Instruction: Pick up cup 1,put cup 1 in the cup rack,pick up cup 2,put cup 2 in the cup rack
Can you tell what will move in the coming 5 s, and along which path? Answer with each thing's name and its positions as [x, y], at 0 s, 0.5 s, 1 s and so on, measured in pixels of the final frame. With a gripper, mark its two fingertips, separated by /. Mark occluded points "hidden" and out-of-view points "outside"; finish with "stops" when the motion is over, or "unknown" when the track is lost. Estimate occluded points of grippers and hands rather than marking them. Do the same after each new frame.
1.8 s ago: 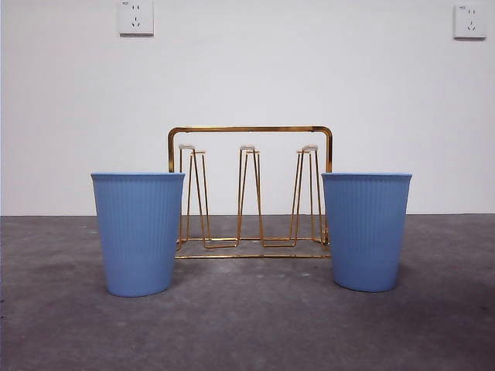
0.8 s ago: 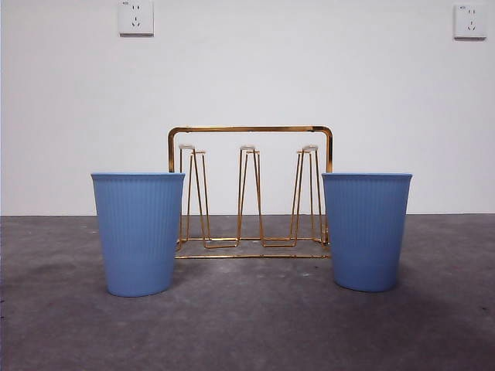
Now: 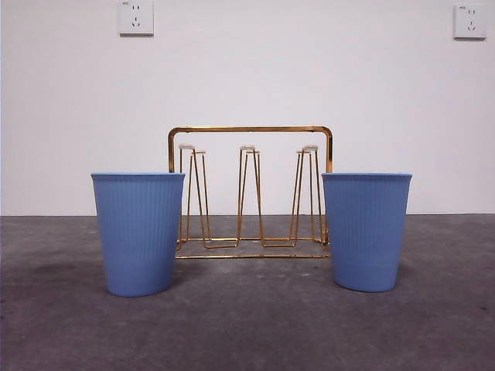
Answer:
blue ribbed cup: [367, 230] [367, 230] [367, 230] [367, 230] [364, 210] [361, 182] hidden hidden hidden hidden hidden
right gripper: outside outside outside [378, 169]/[435, 185] [384, 198]/[407, 202] [391, 172]/[401, 173] outside outside outside outside outside

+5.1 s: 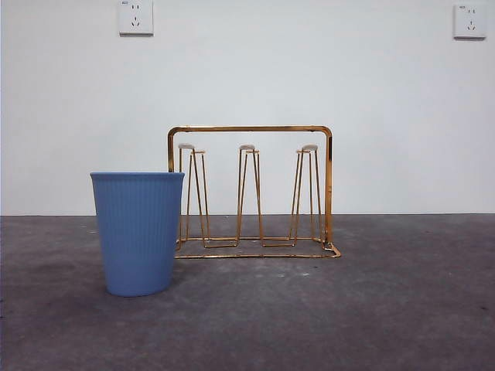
blue ribbed cup: hidden hidden hidden hidden hidden hidden hidden [319, 65] [312, 99] [309, 130] [309, 164]
left gripper: outside outside outside outside outside outside outside [294, 61]/[347, 44] [289, 93]/[338, 81] [288, 122]/[335, 114] [288, 153]/[335, 150]

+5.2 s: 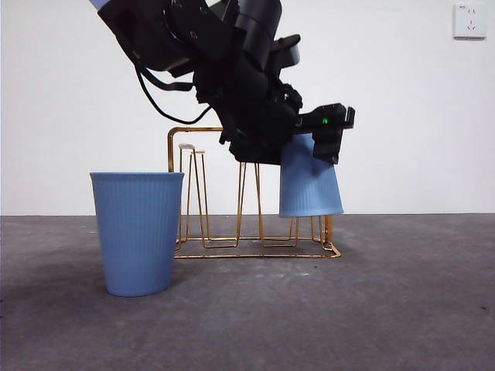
blue ribbed cup: [309, 177] [306, 186] [306, 189] [310, 188] [315, 187] [316, 188] [312, 188] [303, 187] [299, 185] stops
gold wire cup rack: [251, 193] [250, 193] [250, 194] [250, 194] [250, 194] [249, 193] [244, 191] [238, 191] stops
left gripper: [288, 165]/[335, 163] [285, 173]/[333, 174] [284, 177]/[332, 177] [285, 178]/[340, 176] [287, 180]/[351, 177] [285, 185]/[350, 181] [279, 187]/[347, 181] [272, 186]/[341, 177] [267, 191]/[337, 183] [257, 174]/[329, 160] outside

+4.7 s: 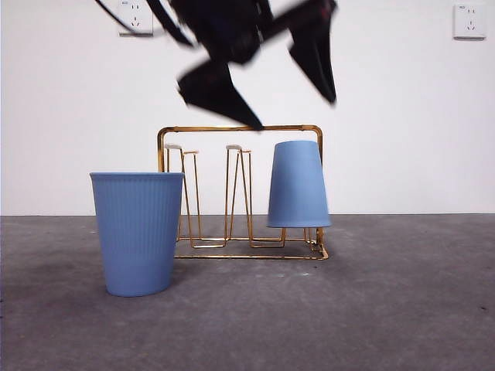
right gripper: outside outside [209, 52]/[238, 76] [162, 149]/[196, 162] [161, 183]/[186, 191] [176, 203]/[186, 206] outside outside outside outside outside

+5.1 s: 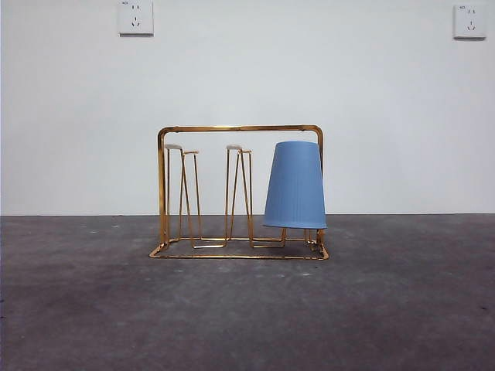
blue ribbed cup: hidden hidden hidden [166, 2] [168, 39] [164, 62] [165, 103] [172, 150] [179, 182] [178, 185] [174, 185]
left gripper: outside outside outside outside [144, 32]/[199, 37] [139, 52]/[192, 54] [140, 93]/[192, 95] [150, 139]/[200, 142] [156, 169]/[206, 174] [155, 175]/[205, 180] [146, 186]/[203, 191]

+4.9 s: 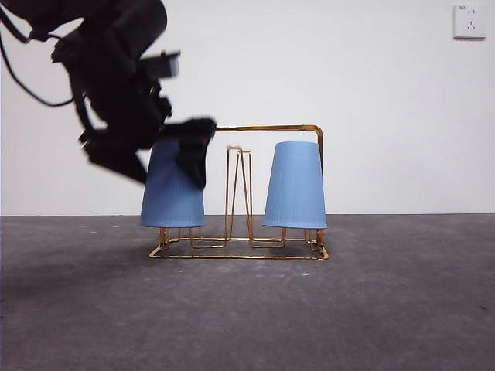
left gripper: [148, 183]/[203, 189] [141, 193]/[202, 195] [124, 162]/[189, 158] [80, 106]/[149, 87] [0, 31]/[19, 15] outside outside outside outside outside outside

